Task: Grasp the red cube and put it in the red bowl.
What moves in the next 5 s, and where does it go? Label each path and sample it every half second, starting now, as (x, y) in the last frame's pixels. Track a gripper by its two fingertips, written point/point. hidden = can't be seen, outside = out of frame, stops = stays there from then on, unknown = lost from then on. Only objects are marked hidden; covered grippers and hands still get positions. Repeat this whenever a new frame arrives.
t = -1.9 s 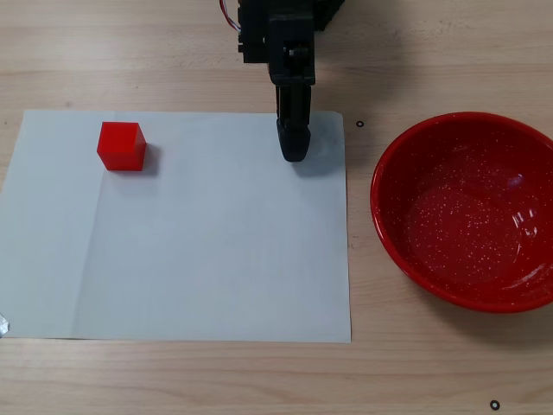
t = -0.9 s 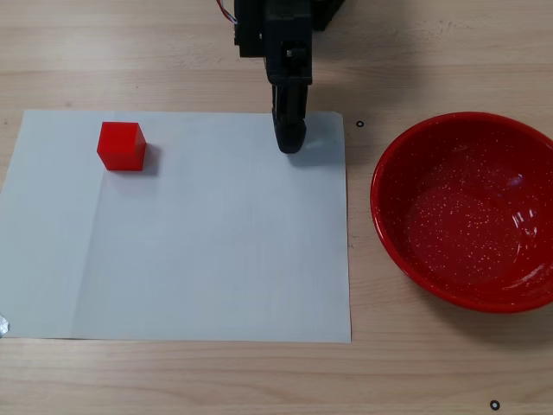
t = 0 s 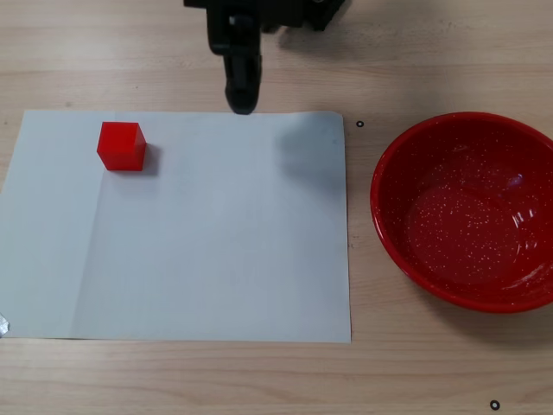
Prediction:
red cube: (122, 146) (122, 146) (122, 146) (122, 146) (122, 146) (122, 146) (122, 146) (122, 146) (122, 146) (122, 152) (114, 159)
black robot gripper: (243, 111)/(244, 103) (190, 104)/(194, 88) (137, 106)/(144, 76) (96, 141)/(105, 73) (101, 166)/(114, 66) (114, 185)/(125, 83) (118, 194)/(126, 92) (119, 201)/(124, 101) (122, 204)/(127, 113) (124, 194)/(127, 126) (116, 192)/(121, 135)

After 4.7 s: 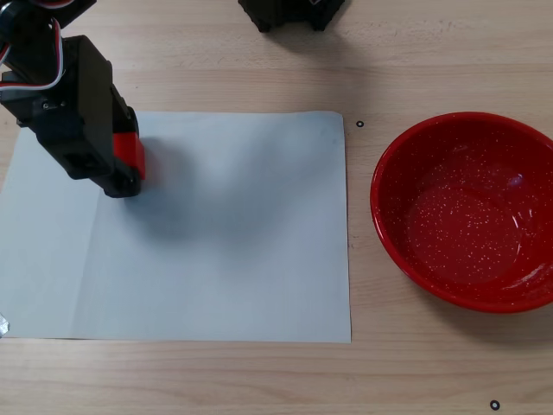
red cube: (122, 156) (109, 161) (193, 186) (367, 166) (434, 173) (472, 189) (482, 208) (473, 229) (468, 242) stops
black robot gripper: (124, 188)/(127, 132) (111, 196)/(118, 137) (202, 221)/(199, 159) (393, 199)/(349, 139) (471, 186)/(412, 134) (517, 178)/(450, 137) (497, 163)/(444, 134) (433, 143)/(410, 127) (379, 136)/(374, 128) (338, 150)/(335, 141) (298, 163)/(297, 155)

